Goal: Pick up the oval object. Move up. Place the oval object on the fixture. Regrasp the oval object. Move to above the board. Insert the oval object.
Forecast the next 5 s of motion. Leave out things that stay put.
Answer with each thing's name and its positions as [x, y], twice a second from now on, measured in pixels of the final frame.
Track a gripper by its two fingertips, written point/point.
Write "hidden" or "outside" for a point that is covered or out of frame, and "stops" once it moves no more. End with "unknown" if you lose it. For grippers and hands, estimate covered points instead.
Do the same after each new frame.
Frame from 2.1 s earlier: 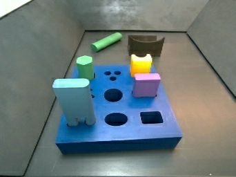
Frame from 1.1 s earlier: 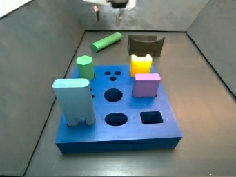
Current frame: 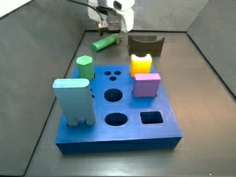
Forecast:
green oval peg: [107, 42] [107, 42] [106, 41] [106, 41] [106, 37] [105, 26] [105, 13] [110, 11] [116, 11] [131, 12] [140, 10]
gripper: [118, 43]/[103, 37] [119, 44]/[105, 38] [114, 42]/[108, 40] [114, 42]/[108, 39] [116, 39]/[109, 36] [116, 28]/[109, 25] [116, 15]/[109, 13] [116, 0]/outside [126, 10]/[115, 9] [138, 14]/[127, 14] [146, 11]/[135, 11]

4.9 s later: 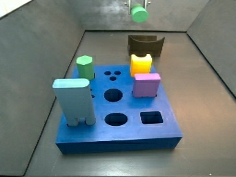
green oval peg: [139, 12] [145, 0] [147, 2] [148, 7] [148, 25] [147, 36] [147, 38] stops
gripper: [144, 14]/[133, 14] [150, 3]/[140, 3] [153, 2]/[142, 2] [151, 18]/[141, 17] [150, 35]/[141, 35] [150, 42]/[141, 42] [158, 35]/[137, 34] [161, 19]/[138, 18] [151, 18]/[128, 16] [137, 18]/[114, 16] [128, 30]/[106, 27]

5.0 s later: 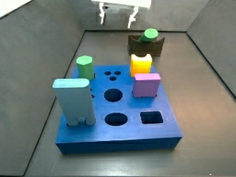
gripper: [128, 30]/[106, 27] [126, 41]/[105, 33] [124, 43]/[108, 30] [123, 44]/[113, 26] [119, 43]/[117, 20] [115, 43]/[118, 19] [115, 43]/[117, 19] [117, 42]/[118, 18] [129, 42]/[129, 18] [137, 43]/[138, 19] [144, 43]/[145, 19]

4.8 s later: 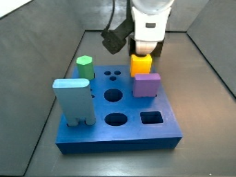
green oval peg: hidden [147, 38] [151, 26] [155, 13] hidden hidden hidden [110, 0] [106, 0] [112, 1] [116, 3]
gripper: [141, 43]/[142, 19] [147, 43]/[148, 19] [151, 27]/[152, 16] [156, 9]/outside outside outside outside outside outside outside outside

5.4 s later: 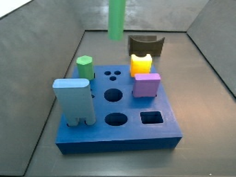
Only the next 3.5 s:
green oval peg: [117, 7] [122, 24] [123, 40] [114, 50] [110, 58] [123, 67] [126, 80] [122, 90]
gripper: outside outside [142, 3]/outside [123, 25]/[96, 18] [115, 40]/[99, 29] [133, 47]/[123, 36] [123, 70]/[121, 57] [130, 87]/[127, 74]

